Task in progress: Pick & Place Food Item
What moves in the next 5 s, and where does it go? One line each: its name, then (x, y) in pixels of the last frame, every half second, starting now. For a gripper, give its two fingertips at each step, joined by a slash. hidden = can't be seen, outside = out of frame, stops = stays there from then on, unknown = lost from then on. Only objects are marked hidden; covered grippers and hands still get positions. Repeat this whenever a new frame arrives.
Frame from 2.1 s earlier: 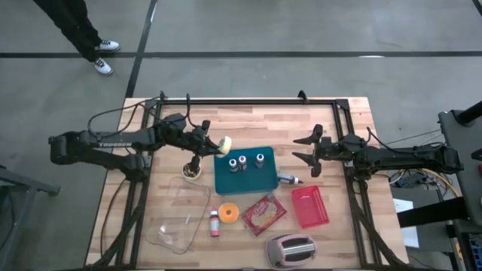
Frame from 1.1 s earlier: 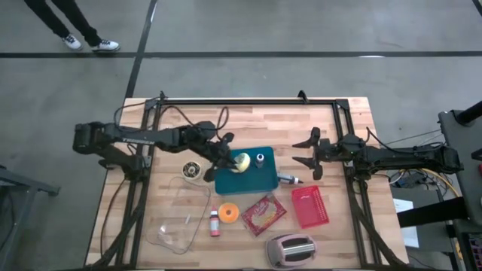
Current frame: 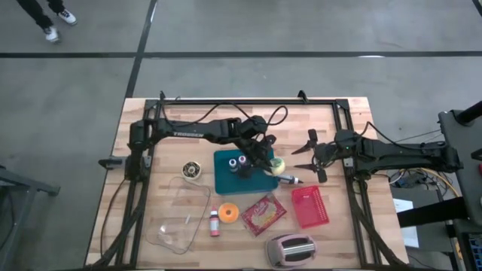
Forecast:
orange and cream round toy food: (275, 166) (279, 166) (279, 166) (280, 166) (281, 169) (282, 167) (282, 167) (286, 169) (296, 176) (305, 187) (309, 200)
robot's left gripper: (272, 171)/(272, 171) (277, 171)/(277, 171) (277, 169)/(277, 169) (277, 170)/(276, 170) (277, 170)/(277, 170) (277, 170)/(277, 170) (279, 167)/(276, 170) (281, 158)/(274, 168) (270, 155)/(262, 165) (256, 148)/(250, 160) (236, 140)/(233, 154)
robot's right gripper: (294, 166)/(292, 155) (294, 167)/(292, 156) (291, 166)/(289, 154) (280, 171)/(278, 160) (282, 170)/(281, 164) (283, 166)/(283, 166) (284, 166)/(284, 166) (286, 167)/(286, 167) (299, 175)/(299, 175) (307, 187)/(307, 187) (312, 200)/(312, 200)

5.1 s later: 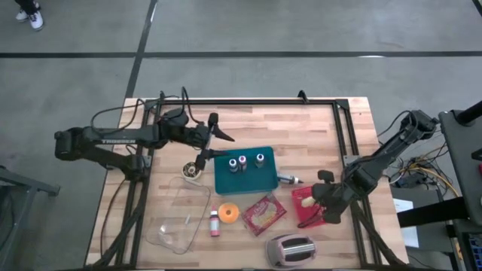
robot's left gripper: (235, 141)/(231, 154) (232, 140)/(229, 153) (227, 138)/(224, 152) (223, 137)/(221, 151) (214, 133)/(213, 147) (208, 133)/(209, 146) (204, 125)/(207, 136) (204, 133)/(206, 144) (198, 145)/(202, 153) (188, 151)/(194, 159) (191, 157)/(196, 165)
robot's right gripper: (313, 202)/(313, 202) (312, 211)/(311, 207) (308, 209)/(307, 198) (305, 201)/(306, 189) (300, 184)/(301, 170) (302, 178)/(300, 163) (293, 148)/(295, 136) (291, 147)/(293, 136) (288, 149)/(290, 139) (289, 152)/(291, 141) (289, 154)/(290, 143)

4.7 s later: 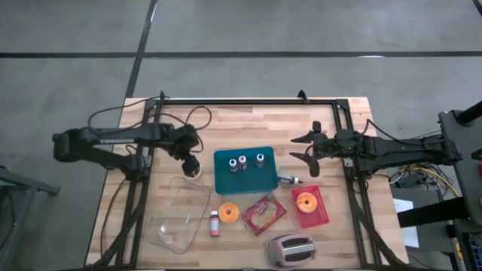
orange and cream round toy food: (191, 171) (191, 171) (192, 171) (193, 170) (195, 168) (197, 163) (204, 148) (214, 135) (230, 128) (245, 122) (262, 119)
robot's left gripper: (190, 155)/(195, 163) (188, 157)/(193, 165) (186, 159)/(191, 167) (188, 160)/(192, 169) (194, 161)/(195, 163) (196, 156)/(196, 156) (201, 143)/(201, 143) (212, 129)/(212, 129) (226, 117)/(226, 117) (242, 118)/(242, 118) (261, 115)/(261, 115)
robot's right gripper: (289, 153)/(290, 142) (289, 154)/(290, 143) (291, 153)/(292, 142) (291, 154)/(292, 142) (291, 154)/(292, 142) (291, 154)/(292, 142) (291, 153)/(292, 142) (291, 151)/(292, 140) (290, 145)/(292, 133) (283, 137)/(286, 126) (281, 132)/(284, 122)

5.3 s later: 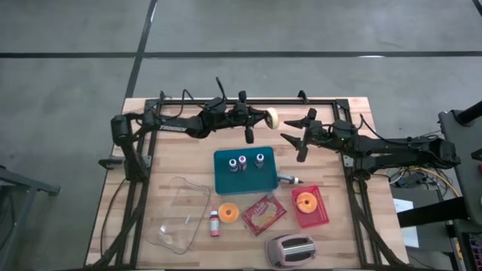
orange and cream round toy food: (272, 118) (275, 117) (275, 117) (275, 117) (276, 117) (276, 117) (276, 119) (278, 120) (285, 120) (291, 129) (292, 130)
robot's left gripper: (269, 114)/(269, 114) (274, 113)/(274, 113) (274, 113)/(274, 113) (274, 113)/(274, 113) (274, 113)/(274, 114) (274, 114)/(274, 114) (274, 118)/(274, 121) (264, 121)/(263, 128) (257, 132)/(255, 140) (254, 126)/(253, 134) (250, 125)/(248, 133)
robot's right gripper: (281, 133)/(284, 123) (281, 130)/(285, 119) (281, 130)/(284, 119) (269, 129)/(272, 119) (272, 127)/(275, 118) (275, 121)/(275, 121) (275, 121)/(275, 121) (279, 119)/(279, 119) (284, 126)/(285, 126) (291, 135)/(291, 135) (292, 135)/(292, 135)

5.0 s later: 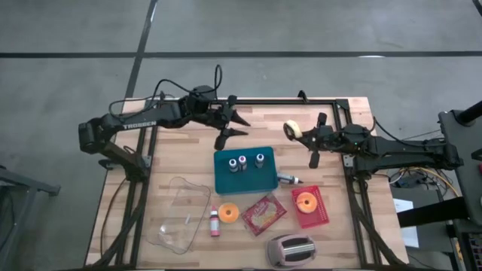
orange and cream round toy food: (292, 130) (292, 132) (292, 137) (291, 142) (296, 155) (306, 169) (311, 182) (313, 192) (313, 206) stops
robot's left gripper: (250, 125)/(248, 133) (229, 126)/(227, 135) (202, 129)/(203, 137) (195, 134)/(196, 141) (196, 136)/(197, 144) stops
robot's right gripper: (292, 135)/(292, 135) (292, 137)/(292, 137) (292, 139)/(292, 139) (292, 148)/(292, 148) (295, 159)/(295, 159) (307, 177)/(307, 177) (314, 186)/(314, 186) (315, 196)/(315, 196) (315, 210)/(315, 210) (313, 213)/(313, 212) (313, 214)/(313, 210)

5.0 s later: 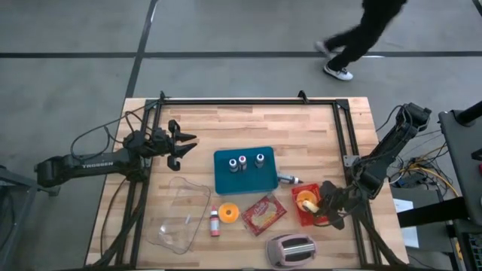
orange and cream round toy food: (307, 200) (305, 196) (306, 181) stops
orange and cream round toy food: (311, 208) (309, 205) (309, 191) stops
red plastic basket: (310, 204) (308, 200) (310, 184) stops
small white tube with dark nozzle: (288, 179) (288, 178) (285, 169) stops
robot's left gripper: (197, 137)/(197, 144) (197, 137)/(197, 144) (197, 138)/(197, 145) (197, 138)/(197, 146) (197, 138)/(197, 145) (197, 138)/(197, 145) (197, 138)/(197, 145) (203, 135)/(204, 142) (205, 130)/(207, 137) stops
robot's right gripper: (313, 214)/(313, 210) (311, 215)/(310, 206) (312, 200)/(314, 191) (312, 192)/(314, 183) (304, 183)/(306, 173) (306, 199)/(303, 186) (300, 176)/(298, 164) (299, 169)/(298, 158) (304, 170)/(303, 159) (310, 161)/(310, 150) (309, 157)/(309, 146)

